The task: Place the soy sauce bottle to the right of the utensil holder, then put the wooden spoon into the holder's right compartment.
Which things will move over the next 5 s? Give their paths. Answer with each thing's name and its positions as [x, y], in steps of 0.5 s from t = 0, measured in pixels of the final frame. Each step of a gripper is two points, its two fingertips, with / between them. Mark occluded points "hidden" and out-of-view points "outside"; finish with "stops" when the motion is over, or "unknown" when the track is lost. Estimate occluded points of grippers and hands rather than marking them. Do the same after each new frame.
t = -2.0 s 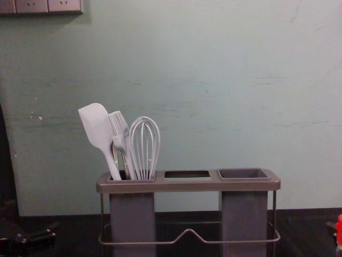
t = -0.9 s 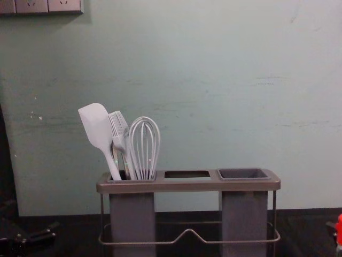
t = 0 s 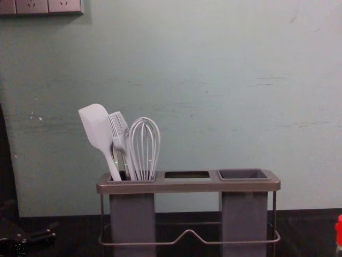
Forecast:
soy sauce bottle with red cap: [341, 252] [341, 252] [341, 252] [341, 252] [341, 252] [341, 252] [341, 252] [341, 252] [341, 250] [341, 244] [341, 236]
robot's right gripper: outside outside outside [339, 217]/outside [323, 250]/outside [320, 246]/outside [321, 242]/outside [319, 246]/outside [322, 241]/[339, 221] [331, 216]/[341, 205] outside

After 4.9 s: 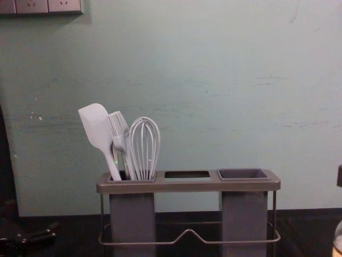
soy sauce bottle with red cap: [341, 237] [341, 233] [341, 229] [340, 220] [324, 213] [311, 215] [305, 219] [303, 222] [300, 223] stops
robot's right gripper: [341, 177]/outside outside outside [331, 162]/outside [308, 161]/[319, 155] [294, 160]/[306, 155] [290, 169]/[301, 164] [285, 172]/[297, 167] [284, 164]/[305, 156] [300, 147]/[332, 135] [286, 178]/[317, 158]

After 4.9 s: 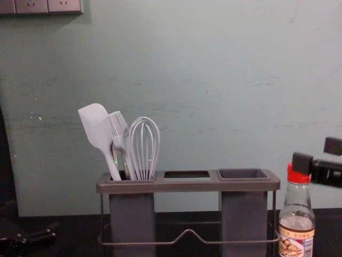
robot's right gripper: [296, 162]/[327, 144] outside/[283, 242] outside outside outside outside outside outside outside outside outside

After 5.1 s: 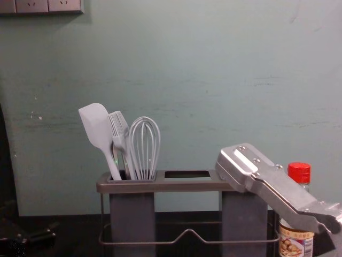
wooden spoon: hidden hidden hidden hidden hidden [278, 256] [310, 211] [322, 188] [324, 183] [323, 127] [297, 104]
robot's right gripper: outside outside outside outside outside outside [260, 189]/[294, 160] [271, 150]/[314, 123] [271, 151]/[314, 124] [283, 74]/[330, 50] [240, 46]/[280, 27]

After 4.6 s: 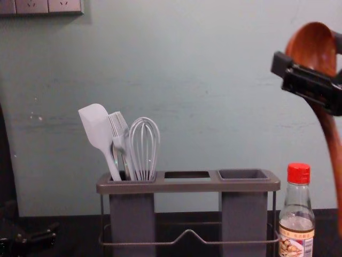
wooden spoon: [323, 114] [291, 102] [258, 90] [232, 91] [224, 118] [227, 148] [230, 162] [237, 165] [241, 168] [242, 173] [261, 184]
robot's right gripper: [276, 62]/[322, 40] [236, 38]/[276, 21] [217, 30]/[252, 15] [199, 45]/[232, 31] [191, 77]/[223, 61] [195, 108]/[227, 92] [202, 124]/[235, 107] [215, 125]/[250, 108] [220, 126]/[255, 107] [222, 128]/[258, 108] [221, 114]/[264, 93]

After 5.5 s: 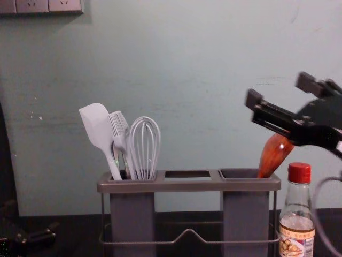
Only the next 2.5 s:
robot's right gripper: [248, 98]/[297, 80] [338, 161]/outside outside [341, 206]/outside [325, 196]/outside [325, 196]/outside

